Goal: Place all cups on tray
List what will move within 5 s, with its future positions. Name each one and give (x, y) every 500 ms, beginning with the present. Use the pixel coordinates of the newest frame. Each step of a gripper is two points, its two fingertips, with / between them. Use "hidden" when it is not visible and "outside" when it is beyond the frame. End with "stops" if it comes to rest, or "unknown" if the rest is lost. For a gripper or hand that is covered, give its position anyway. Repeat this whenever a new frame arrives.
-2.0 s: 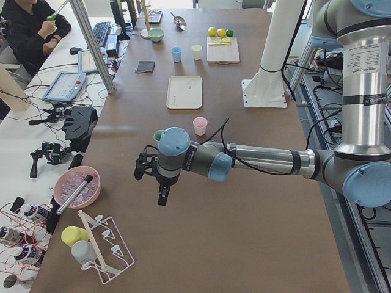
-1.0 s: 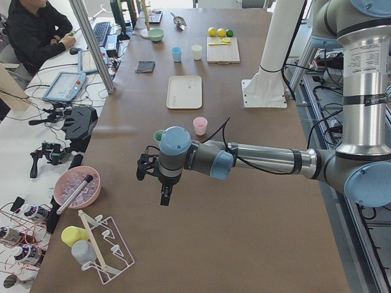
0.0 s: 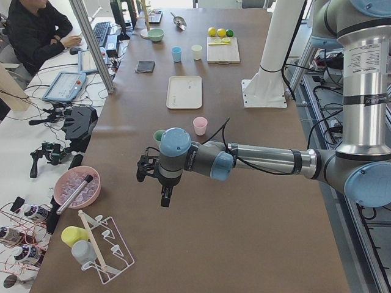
pink cup: (200, 126) (200, 126) (200, 126) hidden hidden (200, 126) (200, 126) (200, 126) (199, 122) (196, 113) (193, 104)
robot's left gripper: (165, 203)/(168, 182) (165, 203)/(168, 181) (162, 196)/(167, 175) (156, 182)/(162, 162) (158, 157)/(162, 139) (178, 136)/(180, 121) (194, 132)/(195, 118) (198, 132)/(199, 119) (199, 134)/(199, 126) (199, 129)/(199, 129) (194, 111)/(194, 111)

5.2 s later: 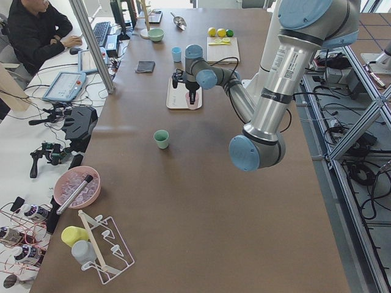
pink cup: (192, 101) (191, 95) (190, 92) (192, 93) stops
cream cup: hidden hidden hidden hidden hidden hidden hidden hidden (197, 52) (195, 59) (194, 67)
robot's left gripper: (192, 103)/(192, 103) (188, 95)/(188, 94) (193, 96)/(193, 96) (194, 98)/(194, 97) (192, 97)/(192, 88) (190, 96)/(190, 84) (190, 95)/(189, 84) (183, 92)/(183, 80) (167, 93)/(169, 81) (153, 107)/(158, 96) (146, 125)/(154, 113)
robot's right gripper: (191, 4)/outside (189, 19)/(190, 14) (189, 30)/(190, 25) (189, 31)/(191, 27) (190, 38)/(192, 34) (196, 45)/(197, 40) (199, 48)/(200, 43) (199, 49)/(199, 49) (197, 48)/(198, 48) (195, 53)/(195, 53) (193, 67)/(193, 67)

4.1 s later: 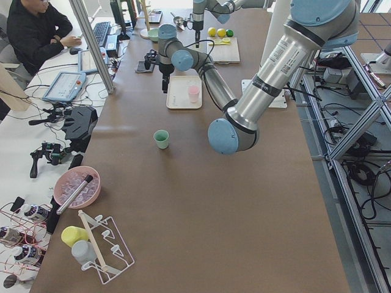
green cup: (161, 139) (161, 139) (161, 139) (161, 139) (161, 139) (161, 139) (160, 133) (158, 126) (157, 116) (165, 91) (170, 89)
cream cup: (197, 52) (195, 60) (193, 68) (192, 76) (192, 77) (192, 77) (192, 78) (192, 78) (192, 78) hidden hidden
robot's left gripper: (164, 94)/(166, 82) (151, 110)/(158, 99) (145, 127)/(153, 115) (144, 132)/(152, 120) (147, 143)/(155, 131) (152, 146)/(160, 134) (156, 149)/(163, 137) (158, 140)/(159, 139) (154, 121)/(154, 121) (164, 95)/(164, 95) (172, 93)/(172, 92)
robot's right gripper: (197, 48)/(197, 48) (195, 56)/(195, 55) (193, 68)/(193, 68) (193, 74)/(193, 73) (188, 69)/(190, 65) (183, 54)/(187, 49) (178, 44)/(182, 40) (175, 34)/(179, 29) (178, 32)/(180, 26) (176, 38)/(178, 32) (177, 45)/(178, 39)

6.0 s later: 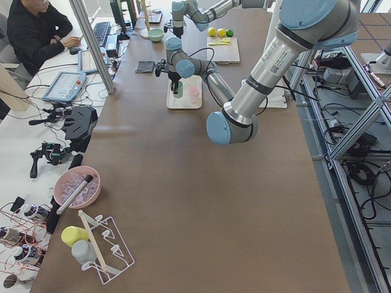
robot's left gripper: (176, 94)/(176, 94) (179, 97)/(179, 97) (178, 100)/(178, 99) (176, 101)/(177, 98) (170, 102)/(173, 91) (164, 100)/(168, 88) (160, 104)/(165, 93) (158, 109)/(163, 97) (158, 110)/(163, 97) (157, 112)/(163, 99) (154, 129)/(161, 115)
robot's right gripper: (179, 52)/(180, 46) (179, 51)/(179, 50) (179, 49)/(179, 49) (179, 46)/(179, 46) (177, 45)/(177, 45) (178, 53)/(178, 53) (178, 63)/(178, 63) (178, 71)/(179, 71) (177, 72)/(178, 69) (169, 60)/(173, 55) (169, 39)/(173, 35)

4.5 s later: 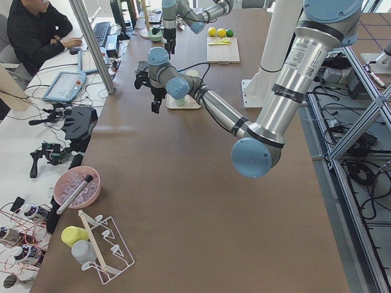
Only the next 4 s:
robot's left gripper: (157, 112)/(163, 98) (154, 129)/(161, 114) (148, 155)/(153, 138) (152, 185)/(155, 166) (161, 197)/(161, 176) (167, 207)/(167, 185) stops
robot's right gripper: (169, 61)/(173, 56) (169, 40)/(173, 36) (178, 23)/(180, 19) (188, 10)/(188, 5) (191, 7)/(191, 2) (191, 6)/(191, 0) stops

